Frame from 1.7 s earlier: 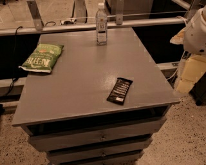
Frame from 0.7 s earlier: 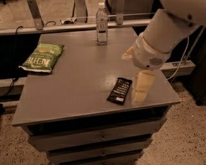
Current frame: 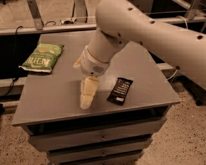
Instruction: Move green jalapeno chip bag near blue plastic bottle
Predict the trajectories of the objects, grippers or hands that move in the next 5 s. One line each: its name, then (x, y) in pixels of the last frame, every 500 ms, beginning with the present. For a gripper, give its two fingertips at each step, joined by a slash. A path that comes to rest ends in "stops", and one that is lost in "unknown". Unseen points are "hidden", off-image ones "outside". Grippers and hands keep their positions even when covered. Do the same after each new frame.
green jalapeno chip bag: (42, 58) (42, 58) (42, 58) (42, 58) (42, 58) (42, 58) (42, 58) (41, 53) (41, 49) (41, 48) (41, 47)
robot gripper with yellow fingers: (84, 107)/(74, 66) (63, 94)/(60, 58) (55, 90)/(56, 55) (54, 87)/(57, 53) (51, 80)/(59, 48) (48, 75)/(59, 46) (44, 72)/(58, 46) (42, 65)/(54, 48) (45, 60)/(51, 49) (47, 57)/(50, 49) (47, 55)/(49, 49)

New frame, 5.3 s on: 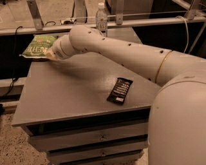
green jalapeno chip bag: (41, 47) (41, 47) (41, 47) (41, 47) (41, 45) (41, 43) (40, 43) (46, 42) (53, 44) (60, 45) (68, 45)
robot gripper with yellow fingers: (46, 55)/(49, 49) (41, 56)/(50, 45) (34, 60)/(53, 40) (31, 61)/(55, 38) (34, 57)/(53, 40) (38, 52)/(49, 42) (42, 48)/(45, 44) (47, 47)/(50, 44) (54, 48)/(56, 45) (61, 49)/(63, 46) (71, 48)/(73, 45)

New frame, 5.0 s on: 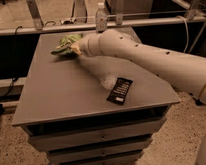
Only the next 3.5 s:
green jalapeno chip bag: (68, 45) (78, 44) (85, 44) (86, 44) (88, 44) stops
robot gripper with yellow fingers: (71, 48)/(73, 45) (83, 45)/(85, 43) (91, 44)/(93, 42) (92, 45)/(94, 43) (94, 46)/(96, 43) (92, 52)/(106, 38) (91, 58)/(116, 33) (99, 61)/(126, 31)

